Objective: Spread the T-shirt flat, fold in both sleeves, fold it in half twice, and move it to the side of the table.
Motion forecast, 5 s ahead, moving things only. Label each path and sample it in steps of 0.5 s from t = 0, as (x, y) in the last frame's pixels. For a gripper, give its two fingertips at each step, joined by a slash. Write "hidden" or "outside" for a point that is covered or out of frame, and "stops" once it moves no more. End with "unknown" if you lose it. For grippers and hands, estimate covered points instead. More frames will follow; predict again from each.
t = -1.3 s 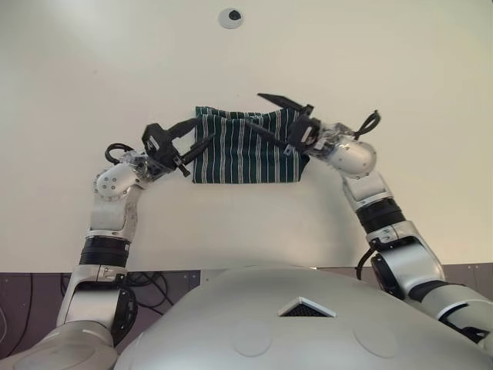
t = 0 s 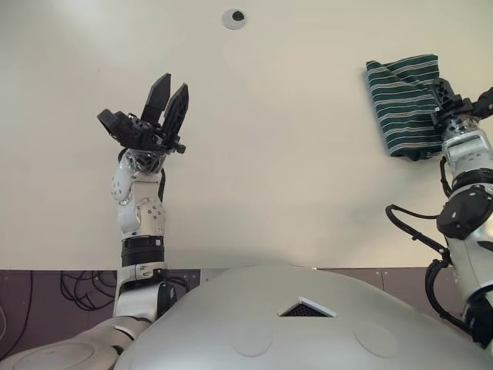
left gripper: (169, 73)/(186, 83) (144, 45)/(167, 49) (124, 15)/(152, 14) outside outside (213, 36)/(240, 46) (173, 44)/(201, 49) (118, 0)/(150, 0) (115, 0)/(144, 0) (128, 15)/(155, 14) (123, 24)/(151, 23)
right gripper: (428, 83)/(435, 77) (383, 40)/(407, 34) (344, 9)/(378, 2) outside outside (399, 91)/(434, 91) (380, 69)/(415, 69) (351, 0)/(384, 0) (312, 1)/(339, 0) (314, 8)/(340, 2) (318, 21)/(346, 12)

